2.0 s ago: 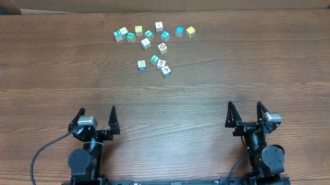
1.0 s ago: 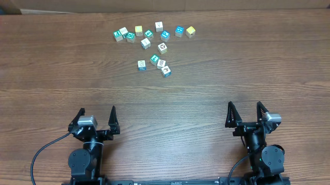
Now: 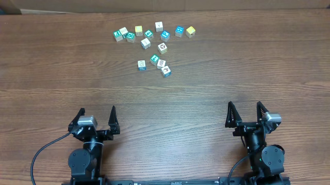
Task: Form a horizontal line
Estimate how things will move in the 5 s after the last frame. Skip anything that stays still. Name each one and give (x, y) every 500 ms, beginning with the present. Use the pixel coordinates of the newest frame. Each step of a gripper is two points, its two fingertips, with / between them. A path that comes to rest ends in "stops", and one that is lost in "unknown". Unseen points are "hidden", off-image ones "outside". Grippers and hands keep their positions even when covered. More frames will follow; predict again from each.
robot's left gripper: (85, 109)/(112, 108) (85, 109)/(112, 108) (85, 109)/(112, 108) (85, 109)/(112, 108) (85, 109)/(112, 108) (84, 108)/(112, 107) (76, 104)/(108, 107) (50, 89)/(93, 94) (67, 70)/(103, 72) (93, 73)/(93, 73) (95, 73)/(97, 73)

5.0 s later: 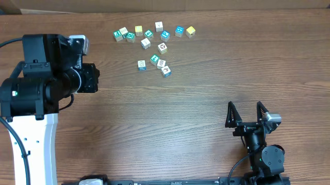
robot's left gripper: (95, 73)/(97, 73) (100, 72)/(100, 72) (105, 72)/(105, 72) (107, 74)/(108, 74) (107, 73)/(108, 73) (109, 74)/(110, 74) (107, 69)/(123, 65) (119, 73)/(139, 69) (120, 56)/(142, 51) (123, 55)/(144, 50) (125, 56)/(145, 52)

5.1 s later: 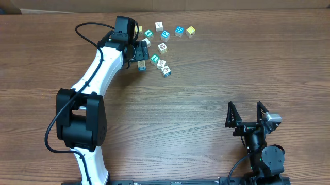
robot's left gripper: (125, 56)/(145, 52) (125, 54)/(144, 50) (130, 51)/(139, 49) (127, 51)/(141, 48) (127, 52)/(141, 50) (126, 53)/(141, 51) (126, 52)/(142, 49) (126, 49)/(143, 47) (131, 62)/(145, 60) (134, 63)/(144, 62) (137, 64)/(146, 63)

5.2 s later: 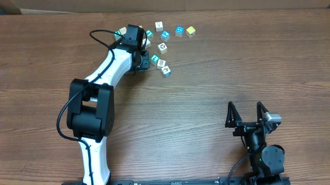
robot's left gripper: (138, 64)/(145, 64) (138, 67)/(144, 67) (137, 66)/(145, 66) (137, 68)/(144, 68) (137, 66)/(145, 66) (137, 66)/(145, 66) (139, 65)/(144, 65) (138, 65)/(142, 64) (155, 72)/(160, 72) (157, 82)/(161, 82) (154, 85)/(159, 85)

